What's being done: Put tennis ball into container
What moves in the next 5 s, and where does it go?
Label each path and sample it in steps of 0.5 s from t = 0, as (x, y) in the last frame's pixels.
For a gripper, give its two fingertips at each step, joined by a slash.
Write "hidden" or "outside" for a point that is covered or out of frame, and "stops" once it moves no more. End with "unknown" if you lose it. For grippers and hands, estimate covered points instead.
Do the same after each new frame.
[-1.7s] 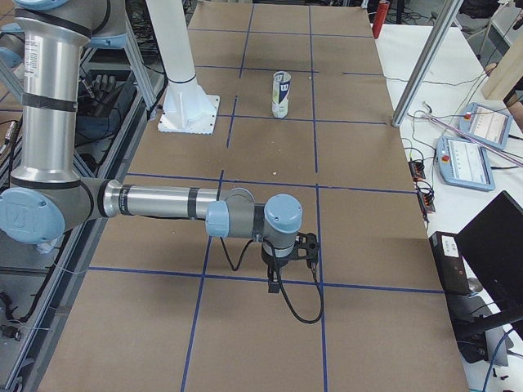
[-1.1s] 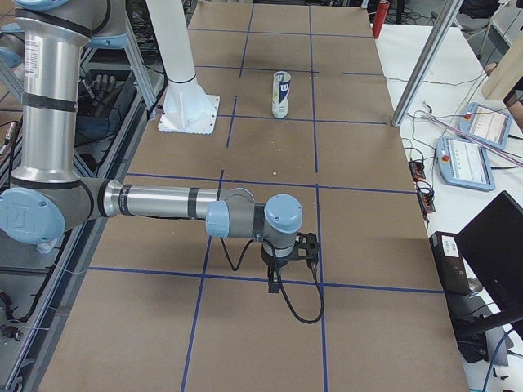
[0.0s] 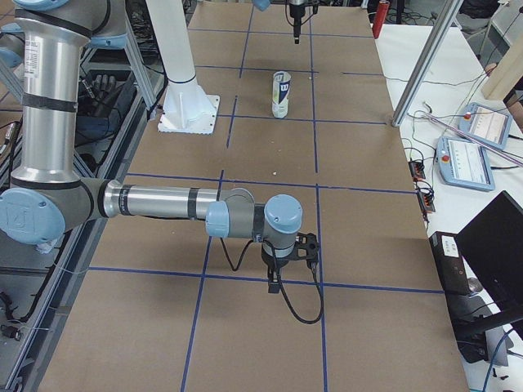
robot's left gripper: (298, 38)/(297, 46) (287, 63)/(286, 72) (285, 70)/(285, 79) (284, 73)/(283, 82) (283, 77)/(282, 86) (282, 78)/(281, 87) (282, 78)/(280, 87) (281, 77)/(280, 83) (285, 49)/(285, 55) (283, 31)/(284, 37) (280, 50)/(281, 56)

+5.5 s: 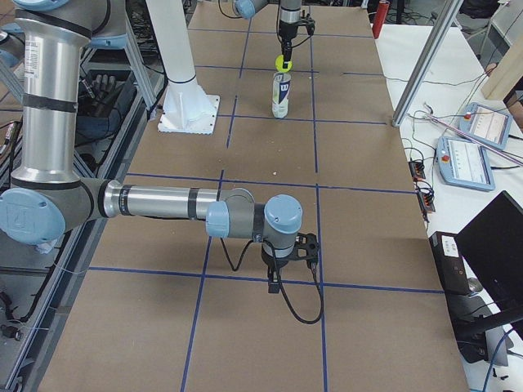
yellow tennis ball: (284, 64) (285, 68) (284, 76) (282, 82) stops
robot's left gripper: (284, 64)/(285, 71) (285, 69)/(286, 75) (284, 65)/(286, 74) (282, 58)/(283, 68) (298, 43)/(295, 53) (316, 11)/(312, 21) outside outside stops

